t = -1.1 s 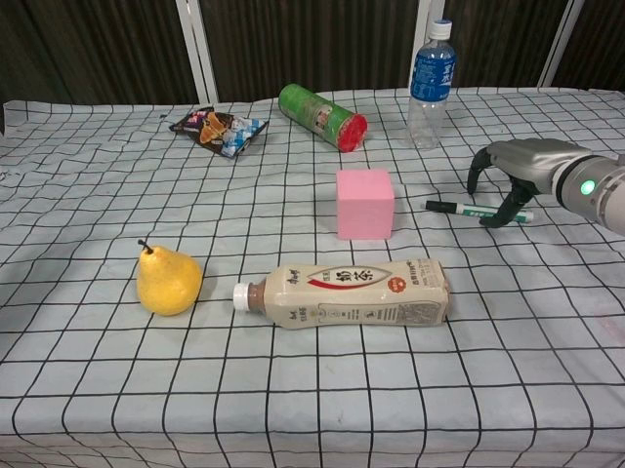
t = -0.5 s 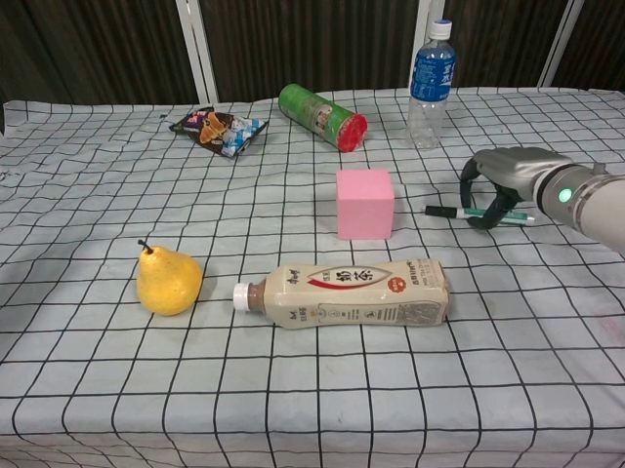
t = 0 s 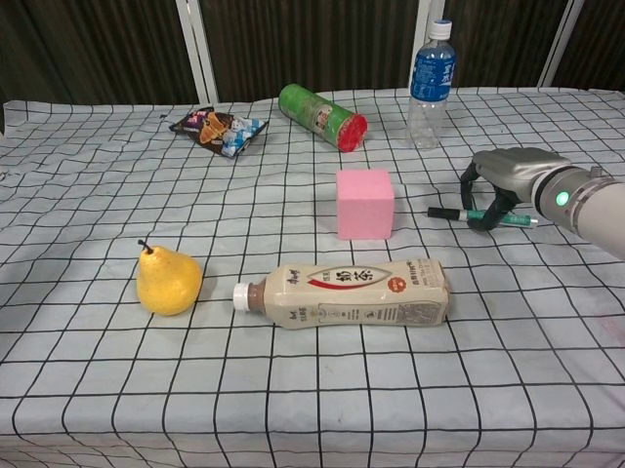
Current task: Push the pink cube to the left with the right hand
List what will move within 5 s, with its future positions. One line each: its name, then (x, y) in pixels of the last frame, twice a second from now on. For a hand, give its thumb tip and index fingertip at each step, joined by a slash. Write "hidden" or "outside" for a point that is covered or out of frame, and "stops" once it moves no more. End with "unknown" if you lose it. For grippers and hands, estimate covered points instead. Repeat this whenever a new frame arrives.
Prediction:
pink cube: (364, 204) (364, 204) (364, 204) (364, 204) (363, 204) (285, 201) (213, 201) (201, 205) stops
green marker with black cap: (482, 217) (484, 214) (470, 210) (452, 203) (446, 202) (365, 199) (290, 199) (325, 192) (487, 182) (522, 216) (519, 220)
five-fingered robot hand: (470, 223)/(470, 211) (472, 221)/(471, 210) (457, 217)/(457, 204) (438, 210)/(437, 195) (432, 211)/(429, 196) (355, 207)/(353, 192) (277, 207)/(278, 193) (312, 201)/(312, 186) (471, 190)/(469, 175) (519, 220)/(507, 192) (558, 213)/(515, 137)

